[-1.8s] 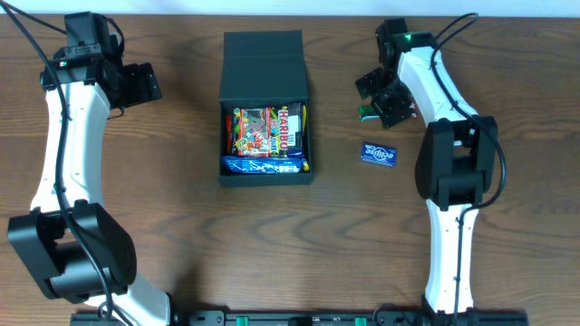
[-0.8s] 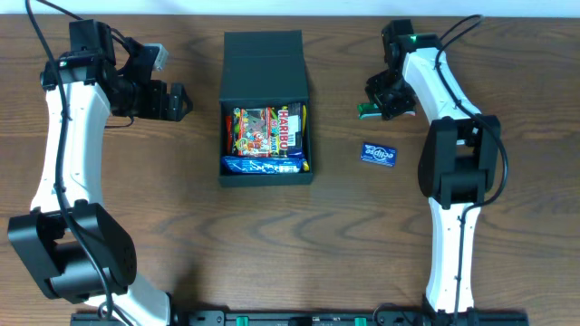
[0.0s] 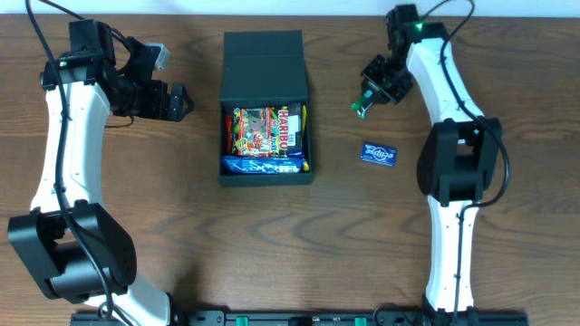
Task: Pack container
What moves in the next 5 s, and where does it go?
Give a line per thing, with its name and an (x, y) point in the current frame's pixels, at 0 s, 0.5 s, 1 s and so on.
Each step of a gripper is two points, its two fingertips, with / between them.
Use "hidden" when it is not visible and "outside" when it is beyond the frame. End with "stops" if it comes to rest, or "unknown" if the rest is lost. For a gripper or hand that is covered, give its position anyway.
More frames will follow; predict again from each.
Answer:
green-wrapped candy bar: (373, 93) (317, 118) (281, 134) stops
robot's right gripper: (365, 92)/(372, 98) (302, 90)/(311, 91) (275, 144)/(285, 142) (273, 141)/(283, 141) (262, 133)/(295, 135) (328, 103)/(375, 109) (357, 126)/(404, 122) (350, 155)/(392, 163) (356, 153)/(396, 165) (360, 151)/(400, 160) (358, 157)/(396, 165)

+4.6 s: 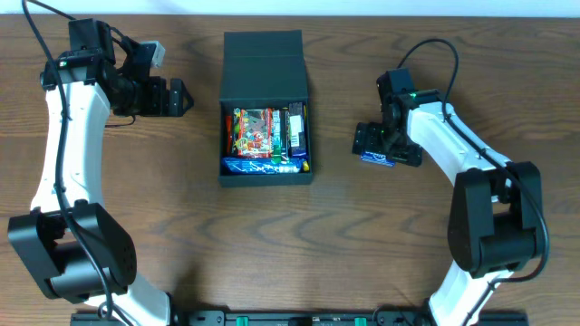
blue Eclipse gum pack: (379, 154) hidden hidden hidden hidden hidden (253, 147) stops
robot's left gripper: (153, 100)/(191, 101) (153, 100)/(191, 101) (153, 100)/(191, 101) (150, 101)/(188, 102) (134, 95)/(175, 97) (112, 96)/(154, 93) (113, 96)/(154, 93) (119, 81)/(156, 67) (194, 81)/(195, 80) (209, 77)/(209, 77) (216, 76)/(216, 76)
robot's right gripper: (360, 151)/(400, 160) (359, 158)/(395, 165) (362, 158)/(392, 164) (339, 95)/(372, 98) (248, 122)/(281, 113) (231, 142)/(264, 135) (233, 148)/(274, 140) (266, 92)/(293, 90) (352, 67)/(352, 67) (332, 70)/(332, 70) (313, 88)/(313, 88)

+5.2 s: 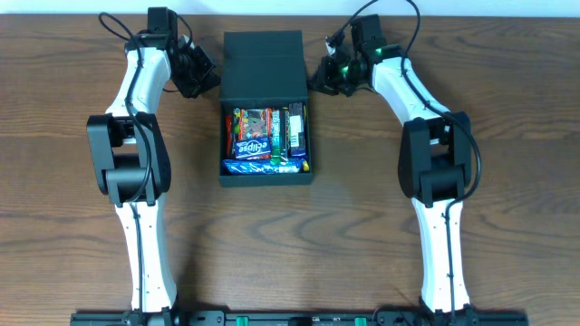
dark green box with hinged lid: (266, 109) (265, 103) (264, 96) (260, 91) (265, 132) (267, 148) (266, 142) stops
robot's left gripper: (219, 78)/(219, 78) (220, 73)/(221, 73) (223, 66)/(224, 66) (221, 44)/(221, 44) (222, 62)/(222, 63) (217, 71)/(217, 71) outside (189, 68)/(190, 69) (142, 141)/(143, 142) (168, 172)/(171, 173) (168, 193)/(216, 204)
robot's right gripper: (307, 85)/(307, 85) (299, 79)/(299, 79) (297, 71)/(297, 71) (299, 53)/(299, 53) (302, 77)/(302, 77) (312, 83)/(312, 83) outside (325, 52)/(325, 52) (366, 169)/(366, 169) (389, 244)/(394, 240) (371, 259)/(412, 229)

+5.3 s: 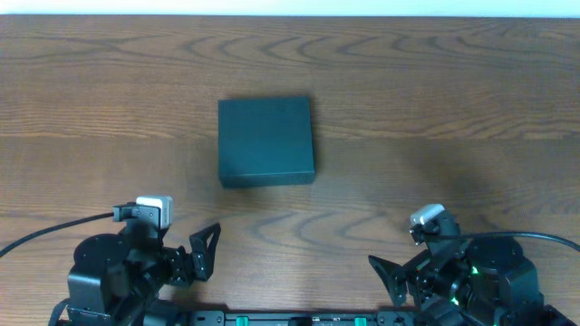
robot's left gripper: (172, 219)/(217, 227) (145, 212)/(192, 210) (139, 217)/(183, 209) stops
robot's right gripper: (370, 259)/(412, 229) (370, 259)/(412, 229) (370, 259)/(412, 229) (370, 259)/(412, 229) (370, 259)/(412, 229) (376, 251)/(420, 221) (371, 240)/(412, 215) (369, 244)/(408, 219) stops

